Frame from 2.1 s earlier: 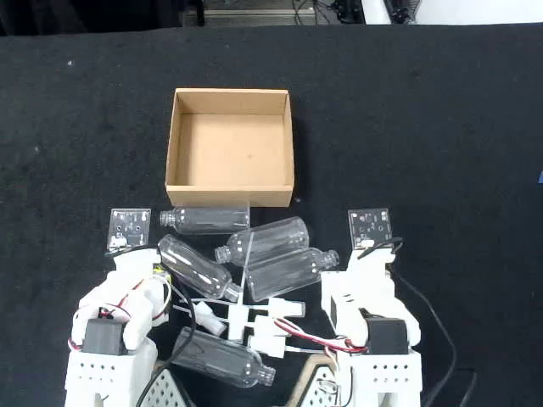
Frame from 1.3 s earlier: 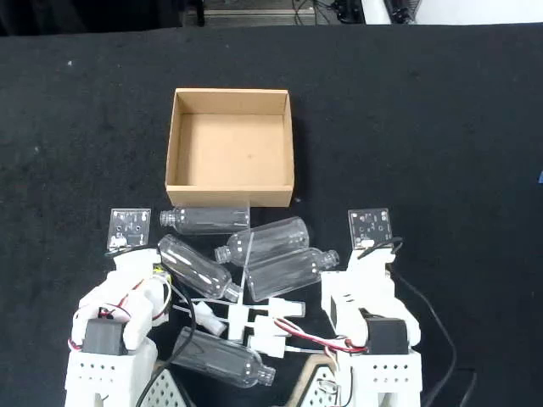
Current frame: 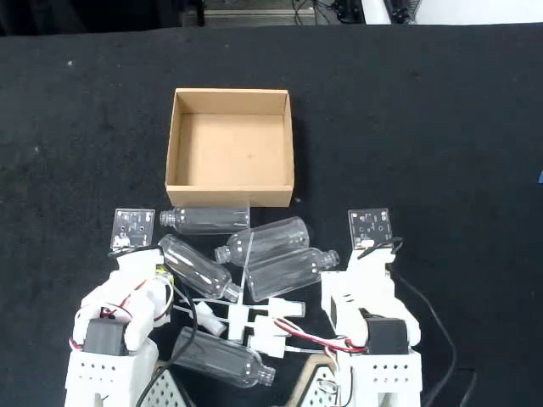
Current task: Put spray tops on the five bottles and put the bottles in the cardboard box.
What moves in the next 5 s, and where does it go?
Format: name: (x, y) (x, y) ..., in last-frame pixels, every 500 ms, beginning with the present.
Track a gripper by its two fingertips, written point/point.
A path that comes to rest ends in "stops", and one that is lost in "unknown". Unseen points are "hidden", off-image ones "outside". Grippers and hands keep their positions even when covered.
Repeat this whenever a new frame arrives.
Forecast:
clear plastic bottle: (195, 268) (195, 268) (195, 268) (195, 268) (184, 263) (173, 258) (166, 261) (153, 259) (139, 252) (126, 246) (126, 246)
white spray top: (187, 299) (187, 299) (187, 299) (187, 299) (187, 299) (187, 299) (184, 302) (182, 305) stops
left gripper: (152, 275)/(160, 271) (119, 271)/(127, 270) (111, 255)/(129, 258) (134, 238)/(164, 246) (137, 239)/(165, 253) (111, 233)/(147, 245) (115, 225)/(156, 234) (119, 224)/(161, 240) (119, 227)/(158, 256) (119, 231)/(156, 272) (112, 231)/(142, 271)

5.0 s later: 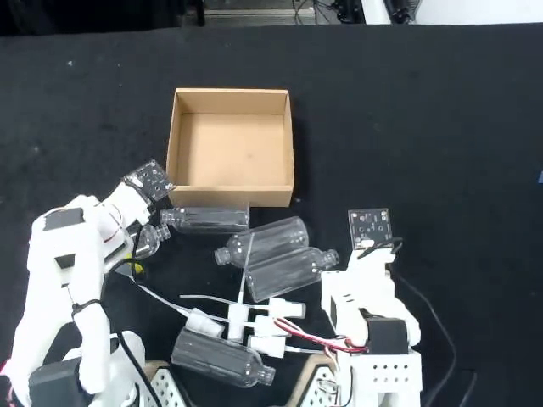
clear plastic bottle: (126, 246) (127, 248) (126, 248) (79, 257) (34, 276) (23, 285) (22, 285) (21, 284) (34, 270) (58, 247) (81, 232)
left gripper: (112, 231)/(142, 271) (121, 233)/(150, 273) (119, 235)/(137, 270) (63, 247)/(91, 272) (18, 264)/(54, 283) (7, 271)/(45, 290) (5, 270)/(43, 289) (3, 270)/(42, 289) (15, 253)/(54, 263) (37, 225)/(75, 221) (58, 209)/(94, 195)
right gripper: (343, 280)/(351, 278) (343, 280)/(351, 278) (343, 280)/(351, 278) (343, 280)/(351, 278) (343, 280)/(351, 278) (341, 274)/(350, 272) (338, 264)/(347, 261) (335, 255)/(345, 251) (324, 230)/(336, 227) (306, 195)/(322, 193) (292, 174)/(313, 171)

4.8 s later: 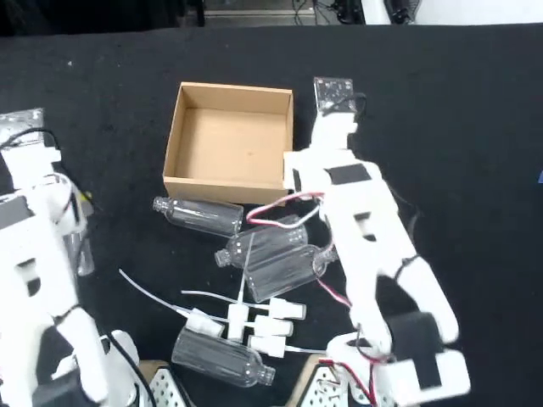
cardboard box: (230, 143) (230, 143) (234, 145) (239, 147) stops
clear plastic bottle: (72, 233) (94, 230) (98, 230) (98, 231) (100, 234) stops
clear plastic bottle: (199, 215) (199, 215) (198, 217) (197, 218) (197, 219) (197, 219) (197, 219) (194, 218) (190, 217) stops
clear plastic bottle: (289, 271) (289, 271) (289, 271) (289, 271) (289, 271) (289, 271) (289, 271) (288, 267) (287, 260) stops
clear plastic bottle: (221, 358) (221, 358) (221, 358) (221, 358) (221, 358) (221, 358) (221, 358) (221, 358) (220, 361) (217, 368) (216, 371)
white spray top: (255, 305) (255, 305) (255, 305) (255, 305) (255, 305) (255, 305) (255, 305) (254, 303) (251, 298) (248, 296) (280, 290)
white spray top: (243, 322) (243, 322) (243, 322) (243, 322) (243, 322) (243, 322) (243, 322) (240, 325) (236, 330) (236, 336) (236, 338)
white spray top: (241, 298) (241, 298) (241, 298) (241, 298) (241, 298) (241, 298) (241, 298) (240, 297) (238, 299) (238, 307) (238, 310)
left gripper: (51, 208)/(88, 196) (69, 211)/(102, 194) (73, 213)/(104, 193) (73, 213)/(103, 193) (74, 216)/(106, 197) stops
right gripper: (295, 175)/(314, 173) (286, 172)/(313, 168) (290, 169)/(314, 162) (296, 168)/(317, 162) (304, 176)/(324, 168) (290, 270)/(299, 252) (285, 309)/(287, 285) (282, 319)/(282, 294) (279, 316)/(280, 293) (277, 312)/(281, 292) (306, 299)/(313, 280)

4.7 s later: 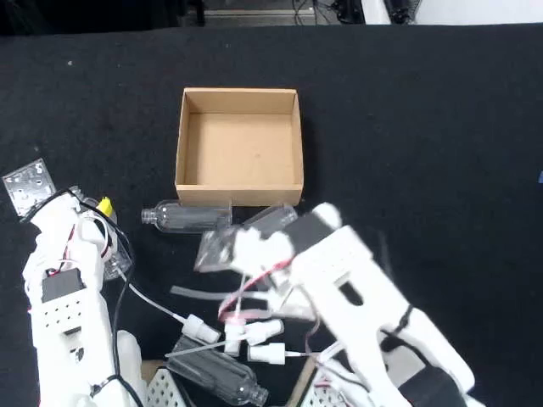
clear plastic bottle: (100, 234) (101, 235) (102, 237) (103, 238) (103, 238) (103, 238) (103, 238) (103, 240) (100, 231) (92, 214) (125, 186)
white spray top: (246, 296) (303, 286) (359, 276) (416, 266) (416, 266) hidden hidden hidden hidden (316, 119) (275, 50)
left gripper: (75, 216)/(106, 198) (76, 218)/(107, 199) (76, 219)/(108, 200) (77, 220)/(109, 202) (77, 220)/(109, 202) (77, 220)/(109, 202) (77, 220)/(109, 202) (79, 223)/(110, 204) (75, 213)/(106, 196) (64, 195)/(98, 178) (94, 163)/(137, 151)
right gripper: (277, 310)/(281, 291) (326, 292)/(334, 273) (376, 273)/(387, 256) (426, 254)/(440, 238) (421, 293)/(417, 270) (417, 298)/(416, 271) (417, 287)/(440, 282) (413, 293)/(431, 282) (420, 222)/(440, 212) (298, 110)/(327, 98) (253, 35)/(287, 23)

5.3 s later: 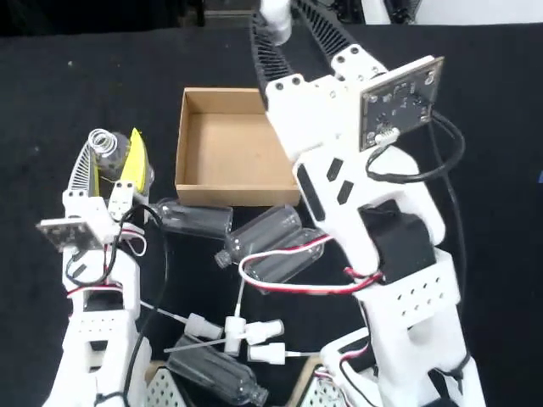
clear plastic bottle: (124, 167) (160, 166) (169, 167) (193, 171) (204, 173) stops
white spray top: (277, 24) (275, 46) (256, 59) (233, 73) (212, 83) (202, 102) (189, 114) (181, 114) (190, 106) (198, 96) (195, 103)
left gripper: (90, 139)/(135, 128) (130, 136)/(176, 131) (138, 136)/(186, 133) (166, 139)/(214, 140) (179, 140)/(227, 144) stops
right gripper: (255, 13)/(293, 0) (252, 34)/(293, 23) (233, 51)/(275, 33) (210, 65)/(250, 47) (190, 73)/(229, 56) (177, 94)/(219, 73) (162, 106)/(200, 83) (153, 106)/(186, 82) (164, 98)/(198, 75) (173, 87)/(209, 65) (170, 94)/(204, 73)

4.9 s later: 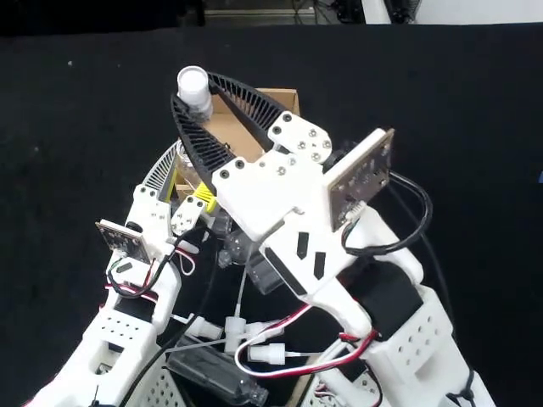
clear plastic bottle: (204, 173) (204, 173) (204, 173) (204, 173) (204, 173) (205, 173) (195, 174) (159, 121) (163, 127) (168, 132) (173, 137)
clear plastic bottle: (188, 219) (188, 219) (188, 219) (188, 219) (188, 219) (188, 219) (188, 219) (188, 219) (188, 222) (187, 226) (186, 230)
white spray top: (198, 102) (182, 106) (182, 120) (182, 135) (182, 149) (184, 150) (176, 148) (131, 94) (138, 99) (145, 104) (153, 109)
left gripper: (179, 140)/(227, 144) (179, 140)/(227, 144) (179, 140)/(227, 144) (179, 140)/(227, 144) (179, 140)/(227, 144) (181, 141)/(228, 145) (170, 146)/(216, 150) (126, 95)/(177, 86) (132, 101)/(181, 93) (138, 106)/(185, 100) (144, 112)/(189, 107)
right gripper: (173, 94)/(208, 73) (156, 96)/(187, 75) (201, 87)/(234, 71) (247, 79)/(282, 66) (292, 70)/(329, 61) (333, 153)/(358, 149) (332, 159)/(360, 158) (332, 159)/(360, 158) (320, 165)/(344, 161) (308, 170)/(328, 164) (296, 176)/(312, 168)

